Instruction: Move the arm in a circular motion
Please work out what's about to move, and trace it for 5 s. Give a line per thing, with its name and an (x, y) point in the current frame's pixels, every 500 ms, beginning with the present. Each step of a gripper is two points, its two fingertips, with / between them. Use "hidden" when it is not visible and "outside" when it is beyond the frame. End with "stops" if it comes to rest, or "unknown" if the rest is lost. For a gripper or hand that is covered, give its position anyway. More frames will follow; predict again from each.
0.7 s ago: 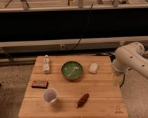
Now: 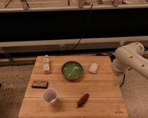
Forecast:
robot's right gripper: (114, 85)/(110, 69) (114, 85)/(110, 69) (114, 85)/(110, 68) (108, 79)/(104, 63) (103, 75)/(98, 61) (96, 73)/(91, 59) (92, 73)/(86, 60) (91, 74)/(86, 61) (90, 75)/(84, 62) (90, 76)/(84, 63) (90, 77)/(84, 64)

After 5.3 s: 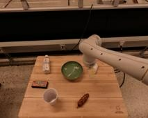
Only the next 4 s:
robot's right gripper: (91, 78)/(84, 65) (92, 79)/(85, 66) (92, 80)/(85, 66) (93, 80)/(86, 66) (94, 78)/(87, 66) (95, 78)/(88, 65) (94, 78)/(87, 65) (94, 78)/(87, 65) (92, 78)/(85, 66)

